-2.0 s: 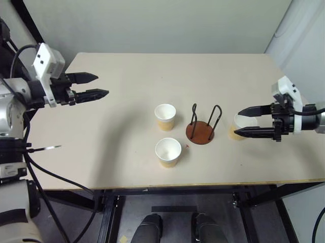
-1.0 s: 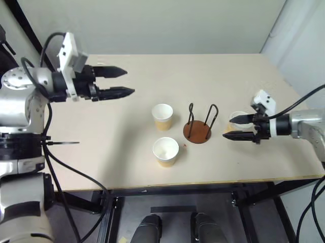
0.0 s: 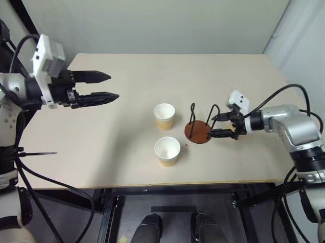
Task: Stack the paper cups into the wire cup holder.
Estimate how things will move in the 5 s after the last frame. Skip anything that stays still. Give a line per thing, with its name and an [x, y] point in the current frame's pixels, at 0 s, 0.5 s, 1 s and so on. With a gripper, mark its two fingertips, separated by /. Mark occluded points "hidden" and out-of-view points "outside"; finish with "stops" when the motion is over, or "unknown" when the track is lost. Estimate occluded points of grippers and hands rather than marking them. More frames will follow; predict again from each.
wire cup holder with wooden base: [201, 126] [200, 125] [201, 129] [203, 136] [202, 137] [202, 137] [202, 137] [201, 137] stops
paper cup: [167, 151] [167, 151] [166, 152] [165, 151] [165, 151] [164, 151] [165, 151] [164, 151] [161, 151] [167, 149] [169, 107]
left gripper: [111, 77]/[119, 96] [111, 83]/[119, 101] [114, 99]/[119, 117] [114, 100]/[119, 120] [115, 101]/[119, 120] [116, 102]/[120, 120] [112, 94]/[116, 113] [113, 95]/[116, 114] [112, 94]/[116, 113] stops
right gripper: [211, 119]/[207, 133] [205, 120]/[203, 123] [205, 124]/[204, 127] [209, 131]/[207, 135] [216, 130]/[216, 145] [224, 130]/[225, 154] [193, 134]/[202, 164] [173, 142]/[187, 169] [167, 144]/[180, 167] [171, 150]/[175, 158] [176, 109]/[173, 117]

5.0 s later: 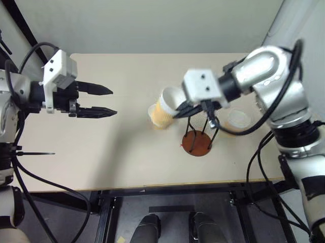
paper cup: [169, 107] [207, 98] [207, 109] [201, 128] [204, 135] [201, 134] [202, 134] stops
paper cup: [237, 124] [235, 124] [235, 126] [236, 125] [239, 125] [235, 124] [235, 124] [234, 114] [222, 108] [214, 115] [210, 122]
left gripper: [113, 93]/[117, 112] [116, 92]/[120, 111] [117, 90]/[121, 109] [117, 91]/[121, 110] [119, 90]/[123, 109] [127, 85]/[129, 105] [127, 85]/[130, 105] [124, 86]/[126, 107] stops
right gripper: [176, 109]/[173, 117] [212, 102]/[210, 109] [213, 115]/[211, 121] [210, 121]/[216, 130] [229, 96]/[232, 116] [239, 113]/[242, 131] [233, 123]/[236, 140] [237, 116]/[235, 123] [228, 113]/[226, 120] [222, 120]/[219, 128] [218, 126]/[217, 134]

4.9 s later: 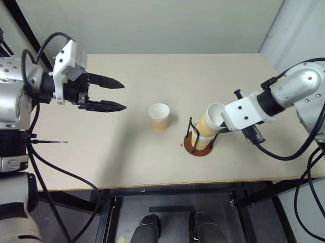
wire cup holder with wooden base: [201, 137] [201, 137] [201, 137] [201, 137] [202, 137] [203, 137] [205, 137] [207, 137] [208, 137] [210, 138] [215, 139]
paper cup: [203, 135] [204, 135] [204, 135] [204, 135] [205, 135] [206, 135] [207, 135] [209, 135] [210, 135] [213, 135] [218, 137]
paper cup: [212, 120] [205, 130] [205, 131] [205, 131] [206, 132] [207, 132] [209, 132] [211, 131] [212, 131] [214, 132] [220, 134]
paper cup: [159, 116] [159, 116] [159, 116] [159, 116] [160, 116] [161, 116] [164, 110] [172, 96] [187, 89] [206, 99] [218, 111]
left gripper: [125, 87]/[127, 107] [125, 89]/[127, 109] [134, 93]/[134, 112] [143, 97]/[141, 116] [150, 104]/[146, 121] [155, 108]/[150, 124] [160, 106]/[158, 121] [166, 95]/[168, 107] [180, 89]/[184, 100] [198, 97]/[202, 109] [209, 108]/[211, 120]
right gripper: [220, 126]/[217, 133] [210, 129]/[216, 138] [210, 107]/[214, 123] [211, 85]/[212, 109] [213, 82]/[213, 106] [215, 82]/[215, 106] [223, 85]/[222, 108] [237, 93]/[235, 114] [256, 92]/[253, 114] [269, 84]/[262, 109] [272, 84]/[263, 110]

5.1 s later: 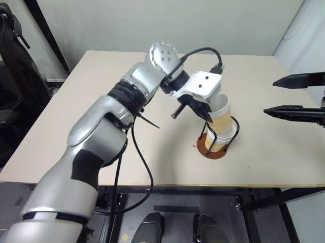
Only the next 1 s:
paper cup: [219, 113] [223, 119] [227, 131]
left gripper: [211, 110]/[213, 123] [218, 116]/[213, 130] [243, 113]/[223, 137]

